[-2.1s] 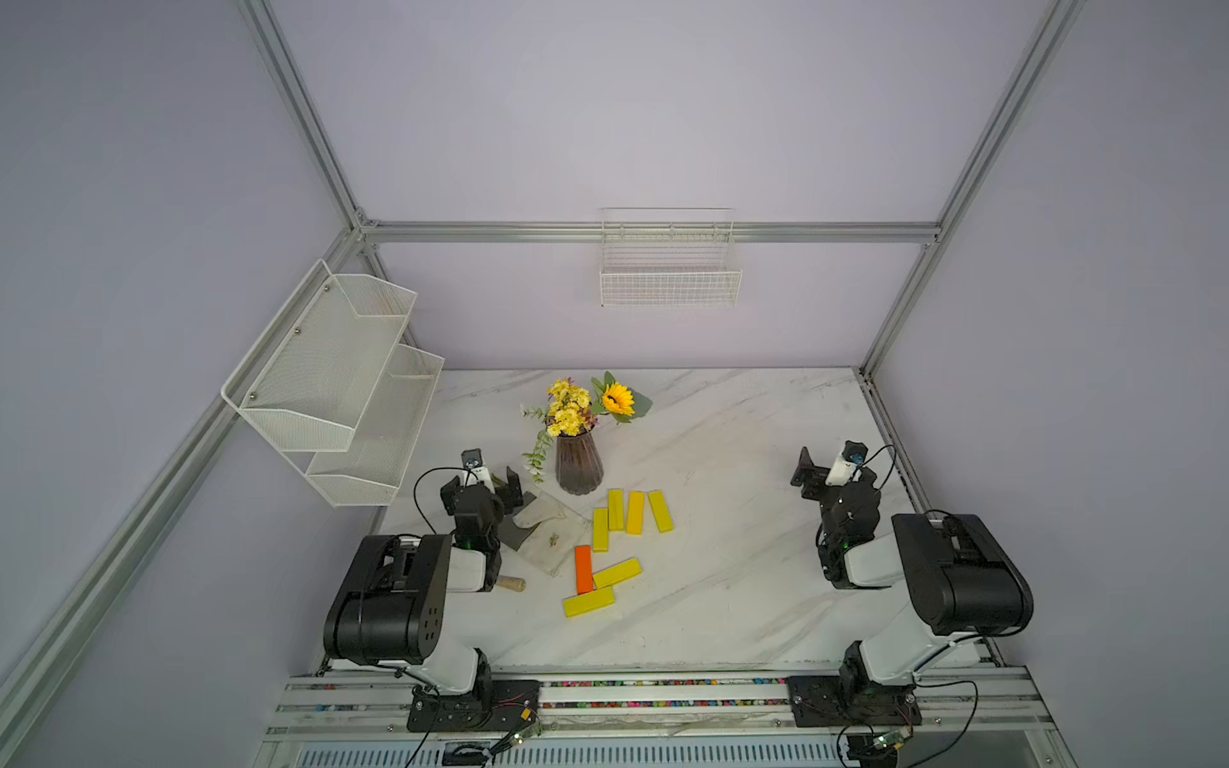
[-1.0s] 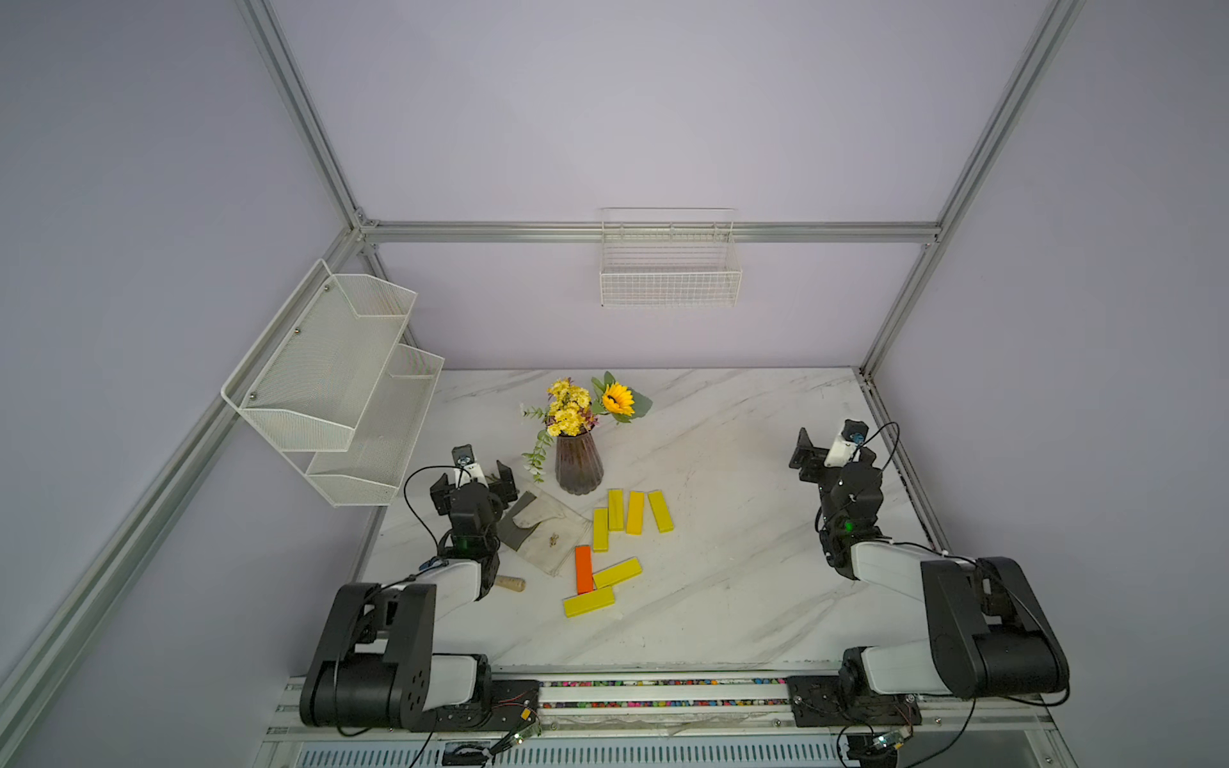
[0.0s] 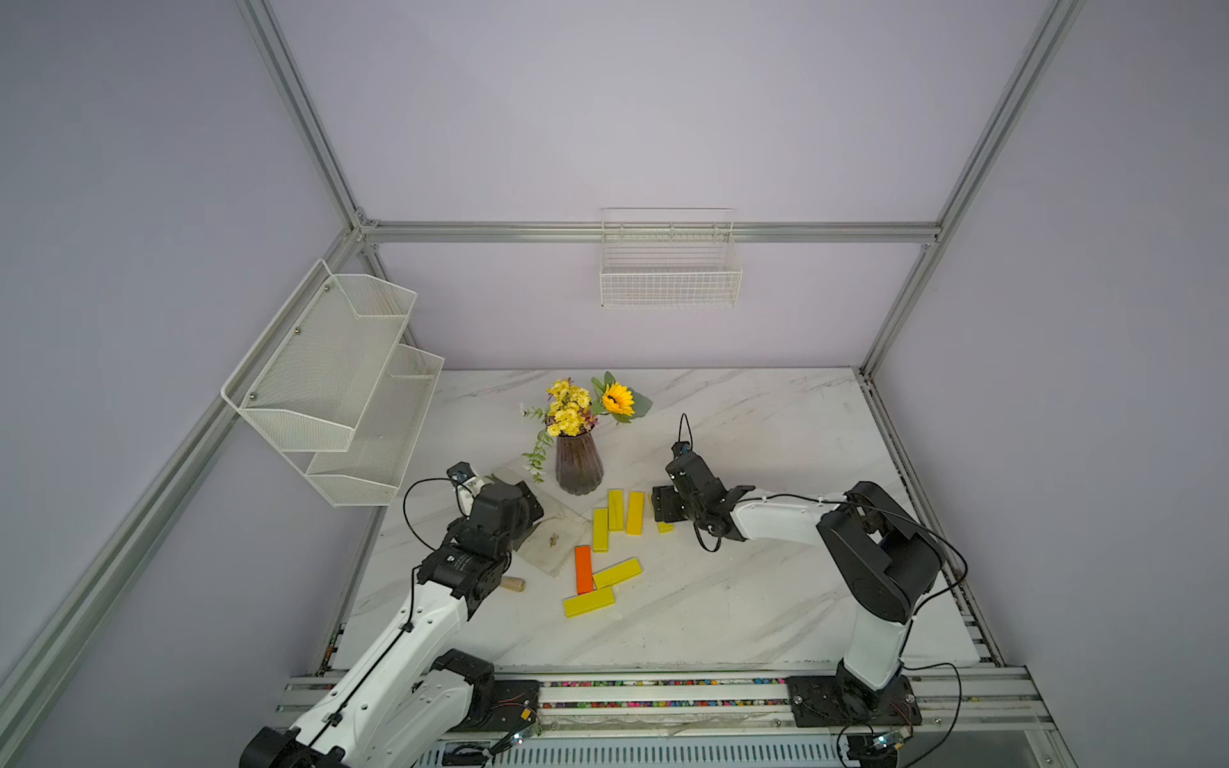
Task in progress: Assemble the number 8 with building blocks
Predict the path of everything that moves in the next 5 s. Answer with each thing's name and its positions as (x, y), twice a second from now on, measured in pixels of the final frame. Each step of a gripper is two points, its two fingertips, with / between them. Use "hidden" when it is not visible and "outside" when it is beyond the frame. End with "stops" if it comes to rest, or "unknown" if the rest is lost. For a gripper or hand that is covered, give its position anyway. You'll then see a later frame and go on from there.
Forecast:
robot's right gripper: (653, 499)/(683, 495) (645, 507)/(671, 502) (653, 505)/(672, 502) (655, 501)/(668, 500) (656, 497)/(669, 497) (649, 494)/(673, 494) (647, 481)/(681, 478) (623, 570)/(639, 543) (623, 571)/(623, 539) (625, 574)/(620, 545) (628, 583)/(622, 556)

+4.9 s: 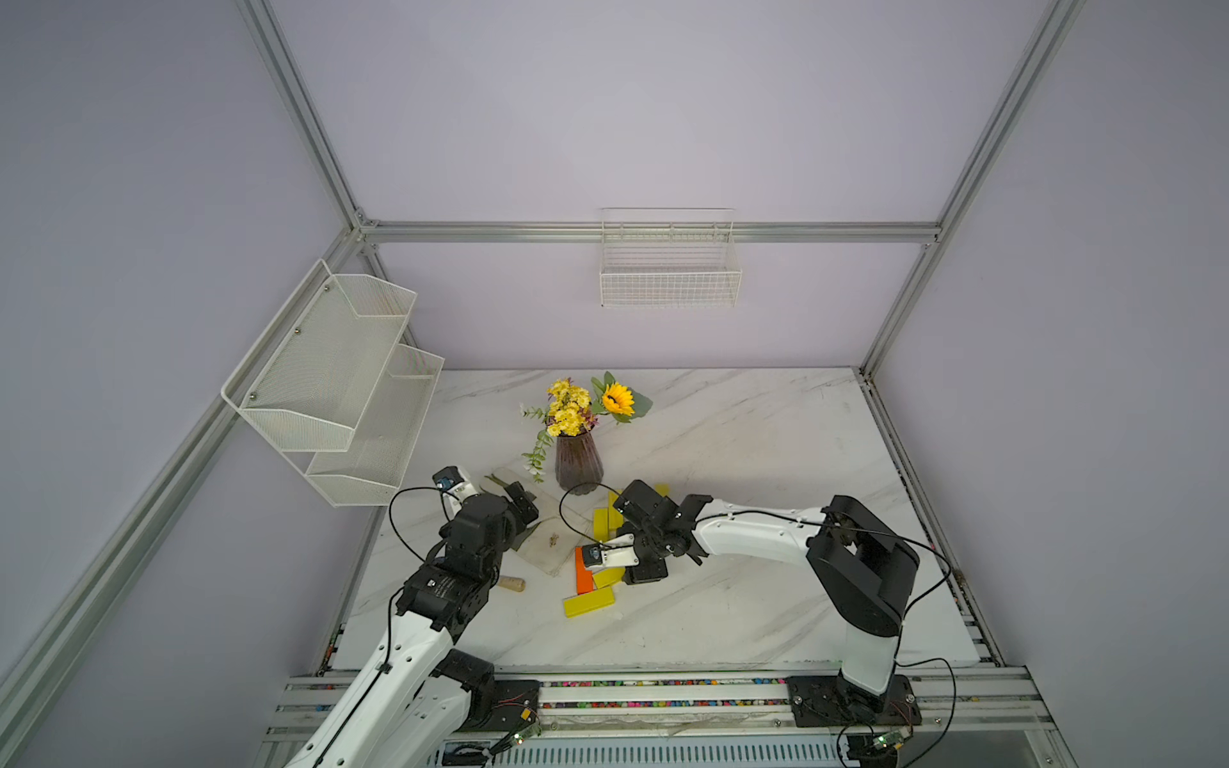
yellow block: (616, 572) (616, 572) (622, 576) (670, 509) (709, 476) (699, 470) (689, 472) (680, 474) stops
robot's right gripper: (624, 579)/(619, 551) (624, 585)/(618, 559) (627, 580)/(624, 567) (685, 490)/(687, 477) (710, 476)/(711, 464) (699, 474)/(699, 462) (690, 477)/(688, 466) (681, 486)/(677, 464) (683, 493)/(679, 453) (677, 403)/(713, 368) (585, 579)/(602, 533)

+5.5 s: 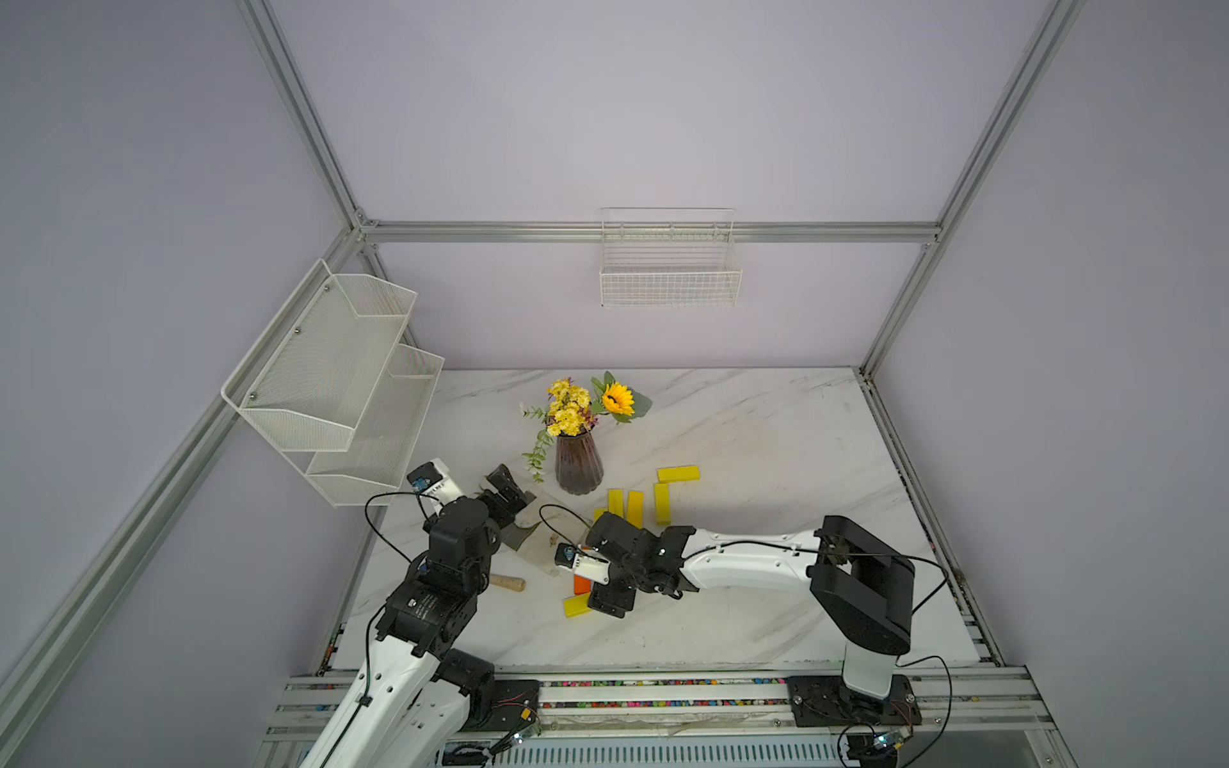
yellow block: (588, 601) (588, 601) (590, 603) hidden hidden hidden (695, 528) stops
robot's right gripper: (590, 605)/(598, 567) (591, 614)/(595, 578) (591, 610)/(591, 595) (634, 561)/(632, 545) (707, 503)/(707, 489) (703, 529)/(702, 515) (696, 534)/(694, 521) (693, 530)/(691, 517) (693, 533)/(691, 512) (690, 521)/(692, 476) (614, 451)/(647, 419)

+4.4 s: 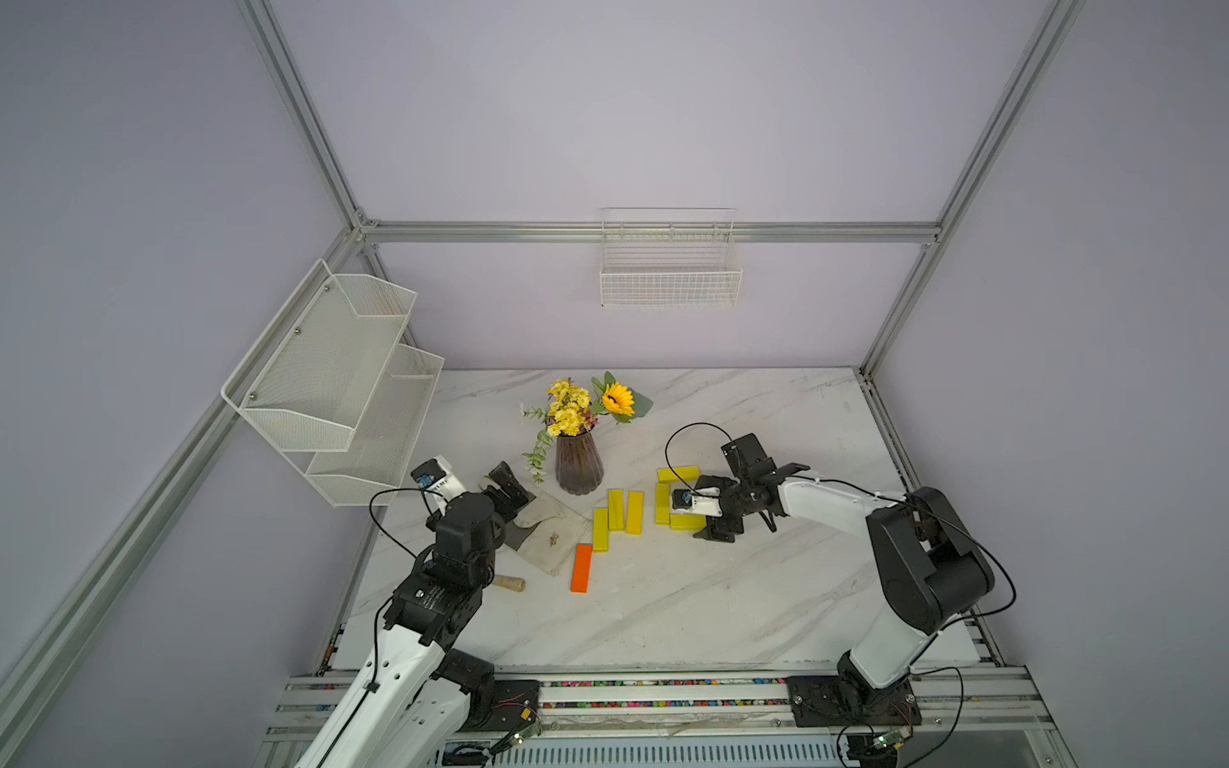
orange block: (580, 566) (580, 566) (580, 566) (580, 566) (580, 566) (580, 566) (580, 568) (592, 574) (639, 575) (669, 570) (667, 563)
robot's right gripper: (695, 537)/(691, 499) (625, 430)/(659, 394) (585, 554)/(625, 519) (570, 523)/(613, 507) (577, 559)/(614, 549) (561, 563)/(593, 556) (568, 566)/(587, 562) (581, 570)/(595, 567) (621, 559)/(636, 559) (666, 560)/(679, 562) (658, 559)/(672, 560)

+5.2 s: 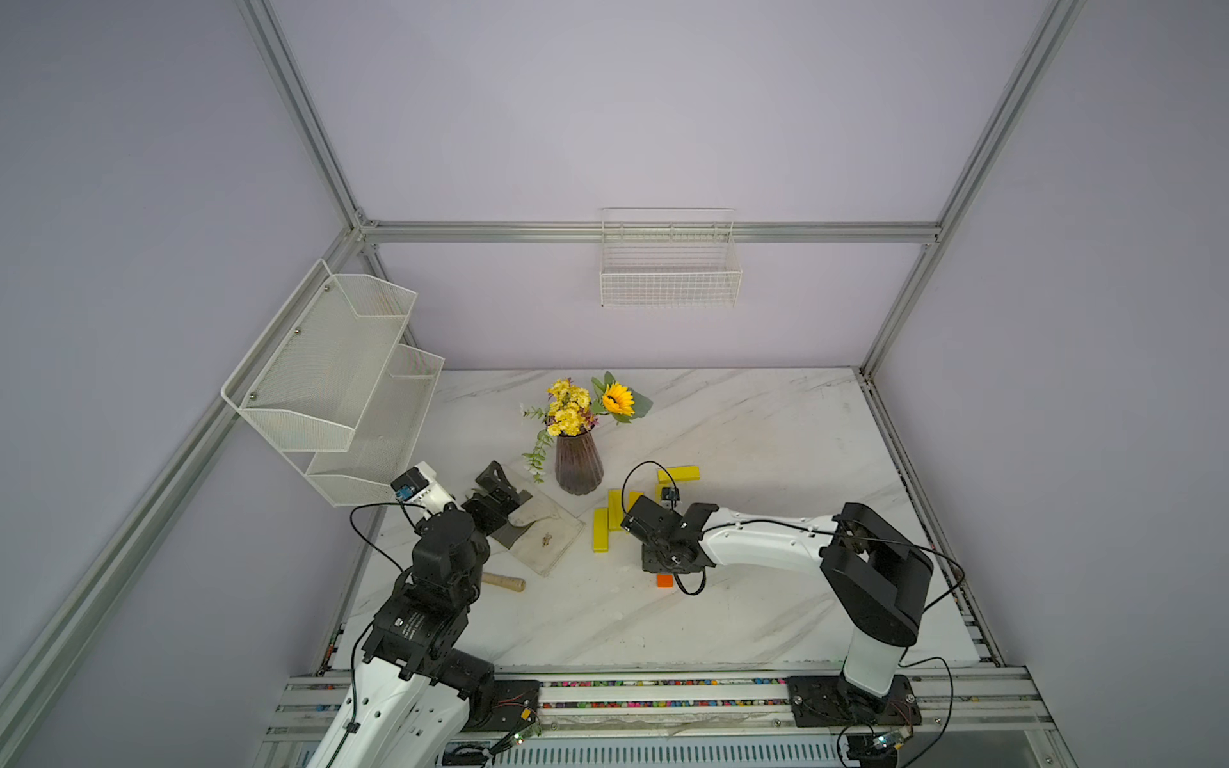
robot's right gripper: (658, 556)/(671, 556) (659, 550)/(673, 550) (656, 548)/(669, 548) (656, 548)/(670, 549) (653, 550)/(677, 551) (617, 524)/(646, 521) (588, 524)/(613, 520) (589, 530)/(611, 528) (586, 535)/(607, 535) (587, 536)/(600, 535) (621, 529)/(635, 526)

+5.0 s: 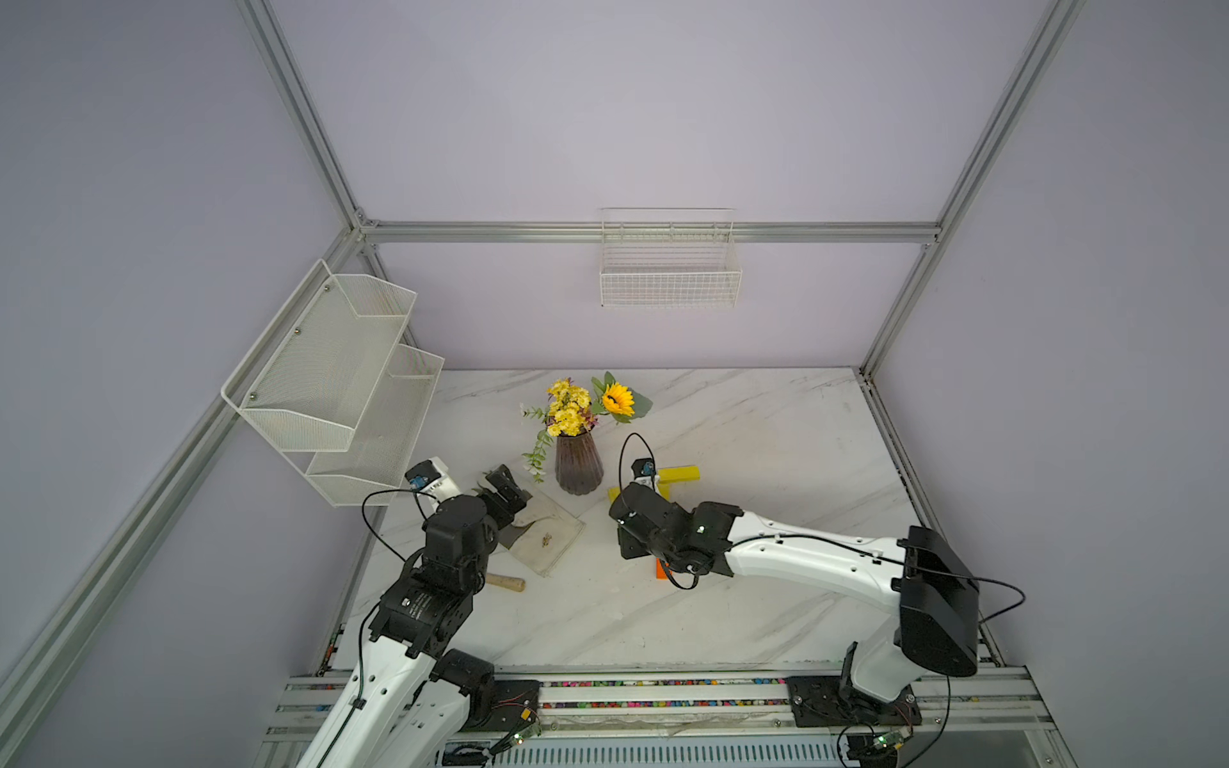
robot's left gripper: (460, 498)/(506, 468) (497, 508)/(543, 482) (496, 508)/(542, 481) (495, 507)/(541, 481) (497, 506)/(542, 479) (497, 504)/(543, 478) (498, 504)/(544, 478) (498, 503)/(543, 477) (496, 503)/(542, 476) stops
robot's right gripper: (626, 525)/(639, 522) (713, 494)/(726, 493) (717, 492)/(729, 490) (710, 495)/(721, 494) (707, 495)/(719, 495) (705, 495)/(717, 496) (704, 496)/(716, 497) (705, 497)/(717, 497) (703, 498)/(717, 499) (703, 492)/(720, 492) (651, 487)/(667, 485)

